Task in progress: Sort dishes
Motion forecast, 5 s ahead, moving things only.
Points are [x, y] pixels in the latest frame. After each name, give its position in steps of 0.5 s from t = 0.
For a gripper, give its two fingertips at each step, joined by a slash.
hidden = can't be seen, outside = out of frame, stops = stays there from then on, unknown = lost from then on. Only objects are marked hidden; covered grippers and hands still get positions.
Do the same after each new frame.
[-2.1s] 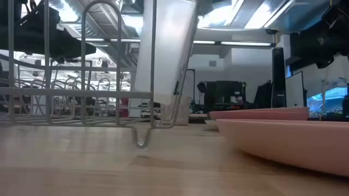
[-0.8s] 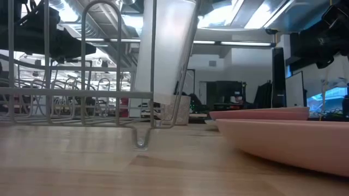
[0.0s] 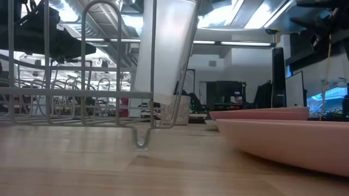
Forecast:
light pink plate: [311, 144] [311, 144] [311, 144] [311, 144] [311, 144] [314, 143] [317, 143] [320, 142] [317, 135] [314, 128] [308, 111]
robot's right gripper: [298, 3]/[291, 18] [293, 3]/[284, 19] [299, 14]/[290, 37] [325, 57]/[326, 75] outside [341, 105]/[347, 118] [340, 107]/[345, 112] [337, 116]/[342, 120] [348, 143]/outside [342, 139]/[342, 140] [320, 72]/[320, 72]

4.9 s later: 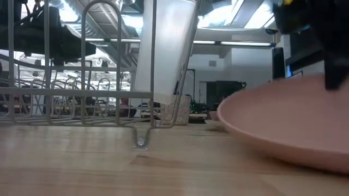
light pink plate: [312, 123] [292, 65] [264, 31] [232, 4] hidden [168, 0] [162, 1] [159, 2] [157, 3] [151, 5] [142, 7]
wire dish rack with white cutlery holder: [87, 73] [87, 73] [86, 73] [80, 73] stops
robot's left gripper: [96, 54]/[97, 51] [92, 17]/[90, 12] [86, 2]/outside outside outside outside outside outside outside [121, 1]/[118, 1] outside
robot's right gripper: [328, 89]/[328, 89] [295, 32]/[295, 32] [270, 22]/[270, 22] [236, 4]/[237, 4] [197, 3]/[198, 4] [190, 16]/[190, 17] [191, 16]/[191, 17] [192, 17]/[192, 17] [192, 15]/[193, 16] [193, 14]/[194, 15] [182, 14]/[185, 18]

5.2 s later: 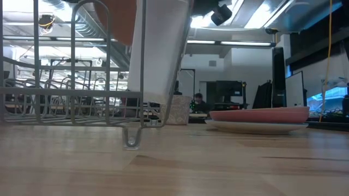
light pink plate: [137, 9] [119, 14] [100, 20] [77, 24] [50, 26] [23, 27] [4, 30] [2, 32] [3, 32] stops
wire dish rack with white cutlery holder: [80, 73] [80, 73] [80, 73] [77, 73] [69, 73] [62, 73] [58, 73] stops
robot's left gripper: outside outside outside outside outside outside outside outside outside outside [26, 1]/[26, 1]
robot's right gripper: [179, 12]/[184, 18] [168, 8]/[173, 17] [172, 10]/[176, 18] [182, 19]/[184, 25] [184, 36]/[185, 40] [185, 55]/[184, 57] [173, 51]/[173, 53] [171, 61]/[169, 62] [171, 61]/[170, 62] stops

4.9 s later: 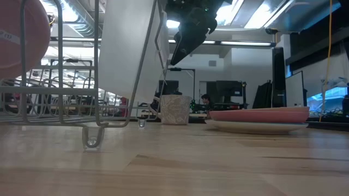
light pink plate: [5, 34] [3, 34] [1, 35] [0, 36] [1, 40] [3, 42] [9, 45] [15, 50] [15, 53] [13, 53] [9, 53]
wire dish rack with white cutlery holder: [58, 73] [56, 73] [53, 73] [55, 73] [70, 73] [74, 73] [76, 73] stops
robot's left gripper: [26, 1]/[26, 1] [23, 2]/[26, 0] [21, 1]/outside [16, 1]/outside [16, 2]/outside [18, 8]/[20, 6] [28, 9]/[31, 7] [30, 28]/[36, 24] [30, 28]/[36, 23] [16, 30]/[22, 24] [7, 28]/[14, 19]
robot's right gripper: [174, 62]/[172, 64] [171, 57]/[168, 59] [128, 4]/[128, 9] [129, 58]/[129, 61] [145, 66]/[145, 68] [149, 65]/[147, 68] [152, 68]/[150, 70] [149, 55]/[147, 58] stops

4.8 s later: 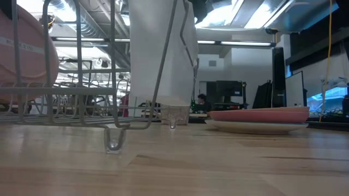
light pink plate: [10, 52] [8, 53] [8, 54] [8, 55] [2, 73] [1, 77] stops
robot's left gripper: [10, 30]/[16, 23] [6, 23]/[14, 12] [6, 20]/[16, 8] [5, 18]/[19, 6] outside outside outside outside outside outside outside
robot's right gripper: [151, 56]/[148, 57] [151, 55]/[148, 57] [151, 55]/[148, 57] [151, 55]/[148, 56] [152, 58]/[149, 58] [154, 41]/[152, 41] [193, 16]/[192, 18] outside [302, 46]/[294, 47] [313, 101]/[304, 98] [307, 110]/[297, 107]

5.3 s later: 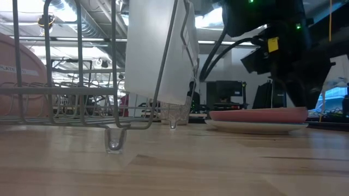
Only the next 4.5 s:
dark pink plate: [259, 115] [260, 116] [269, 114] [269, 115] [266, 116] [285, 117] [289, 114] [288, 110] [289, 114] [290, 115]
white plate: [256, 127] [256, 127] [258, 127] [258, 127] [260, 127] [279, 128] [288, 128] [294, 128] stops
robot's right gripper: [311, 110]/[300, 108] [299, 111]/[297, 111] [299, 111]/[298, 111] [304, 112]/[295, 111] [317, 122]/[304, 120] [329, 122]/[321, 122] [313, 106]/[312, 106] [316, 105]/[314, 105] [325, 103]/[316, 105] [321, 103]/[313, 103]

